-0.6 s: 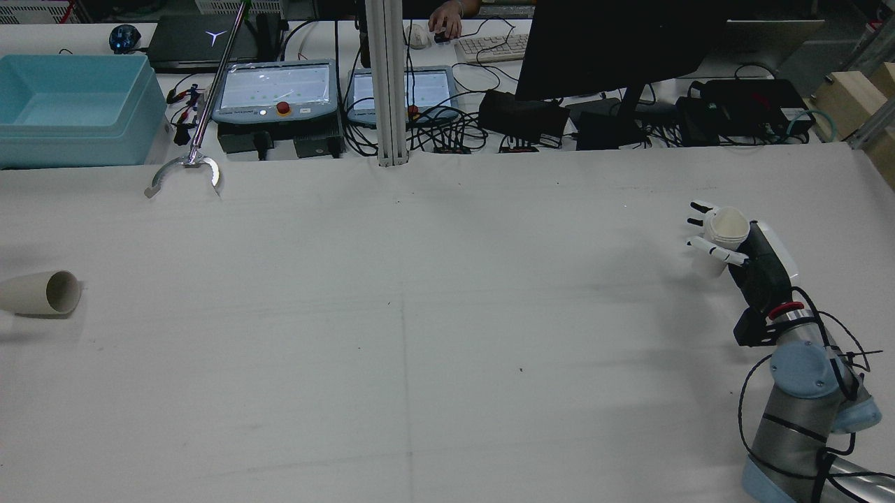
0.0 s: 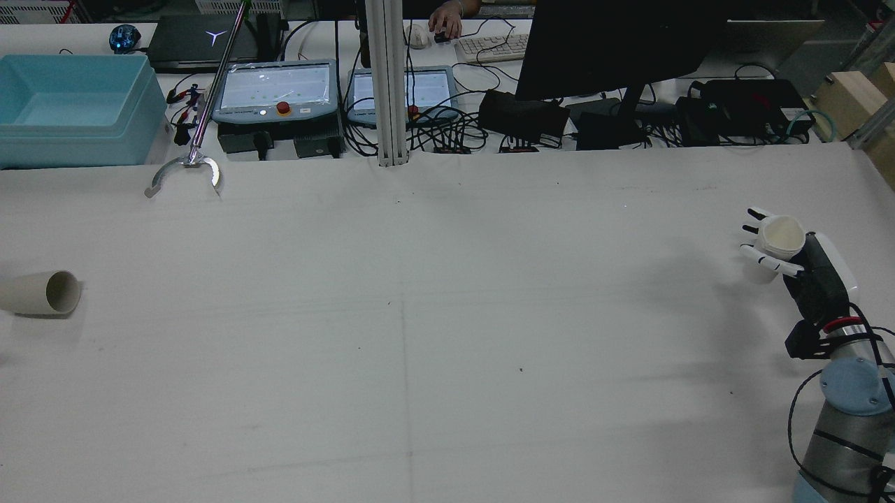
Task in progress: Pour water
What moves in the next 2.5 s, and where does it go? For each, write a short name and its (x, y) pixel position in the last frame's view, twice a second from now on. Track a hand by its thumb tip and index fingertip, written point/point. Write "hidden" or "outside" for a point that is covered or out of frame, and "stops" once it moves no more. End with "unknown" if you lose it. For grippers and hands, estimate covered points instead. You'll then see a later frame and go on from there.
white paper cup: (773, 247) (797, 231) (790, 224) (767, 243) (744, 261) (733, 271)
five-fingered robot hand: (741, 247)/(748, 210) (766, 229)/(774, 192) (772, 219)/(796, 173) (774, 216)/(802, 166) (775, 213)/(809, 159) (776, 211)/(812, 155)

